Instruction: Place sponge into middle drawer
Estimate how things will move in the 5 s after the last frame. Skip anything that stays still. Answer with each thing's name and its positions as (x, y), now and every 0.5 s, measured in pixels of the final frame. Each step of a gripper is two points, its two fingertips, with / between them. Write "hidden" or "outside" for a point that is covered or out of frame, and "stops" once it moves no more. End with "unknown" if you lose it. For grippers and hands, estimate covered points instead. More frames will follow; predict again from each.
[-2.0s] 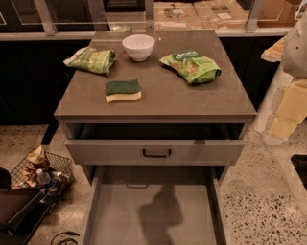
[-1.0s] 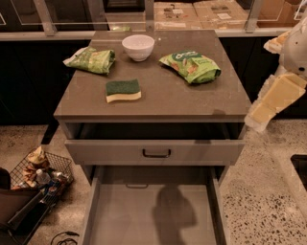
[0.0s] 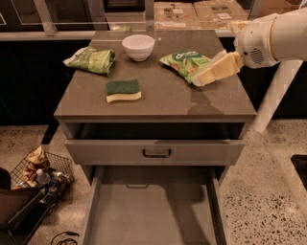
green and yellow sponge: (123, 91) (123, 91) (123, 91) (123, 91) (123, 91) (123, 91) (123, 91) (123, 91) (118, 94) (112, 96) (112, 96)
robot gripper: (195, 82)/(229, 26) (189, 83)/(221, 28) (169, 84)/(198, 33) (155, 89)/(181, 42) (141, 97)/(165, 53) (131, 101)/(153, 58) (122, 104)/(143, 63) (117, 109)/(137, 70) (114, 107)/(127, 78) (112, 104)/(121, 84) (112, 103)/(120, 83)

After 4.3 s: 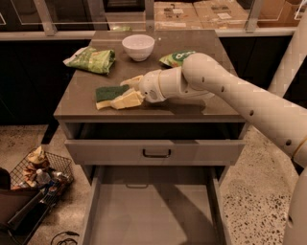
green and yellow sponge: (113, 97) (112, 96) (111, 95) (112, 92) (115, 86) (115, 96) (114, 119) (125, 153) (139, 181) (154, 189) (152, 189)
robot gripper: (113, 105)/(121, 84) (112, 104)/(120, 83) (111, 103)/(119, 83) (112, 99)/(120, 79) (115, 94)/(124, 73) (114, 106)/(126, 82) (112, 129)/(127, 103) (122, 166)/(139, 138) (134, 196)/(151, 167) (149, 205)/(167, 178) (147, 205)/(164, 178)

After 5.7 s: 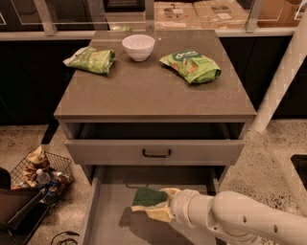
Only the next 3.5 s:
green and yellow sponge: (149, 200) (147, 203) (145, 205) (146, 208) (147, 211) stops
robot gripper: (146, 212)/(161, 190) (144, 214)/(158, 193) (142, 216)/(155, 196) (144, 218)/(156, 199) (146, 220)/(156, 201) (148, 222)/(156, 202) (147, 222)/(156, 202) (147, 219)/(156, 200)

